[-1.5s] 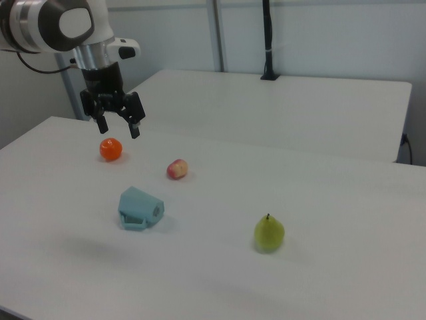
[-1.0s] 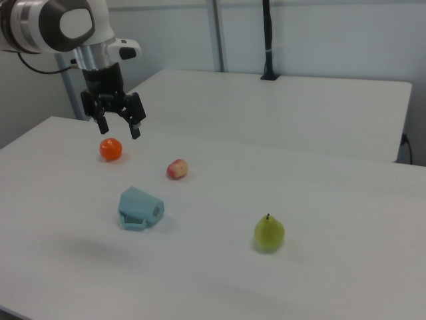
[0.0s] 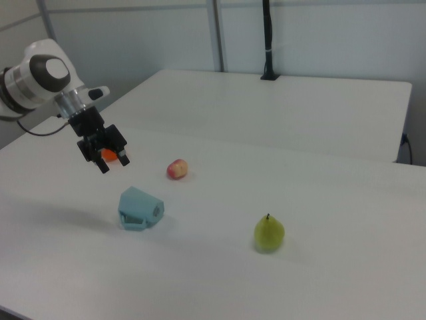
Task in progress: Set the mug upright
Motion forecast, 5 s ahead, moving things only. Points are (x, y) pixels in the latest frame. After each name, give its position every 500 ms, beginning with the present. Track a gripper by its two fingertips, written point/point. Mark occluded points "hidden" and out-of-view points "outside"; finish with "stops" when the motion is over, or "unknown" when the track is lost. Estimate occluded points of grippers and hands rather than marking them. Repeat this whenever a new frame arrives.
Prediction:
light blue mug: (140, 209) (140, 209) (140, 209) (140, 209) (136, 204) (131, 195) (127, 189) stops
black robot gripper: (106, 171)/(126, 164) (115, 184)/(133, 178) (123, 197)/(140, 193) (131, 201)/(142, 199) (135, 199)/(143, 198) (135, 192)/(141, 192) (133, 187)/(139, 187) (132, 188)/(137, 188) (130, 188)/(136, 188) (126, 166)/(143, 169) (121, 145)/(150, 151)

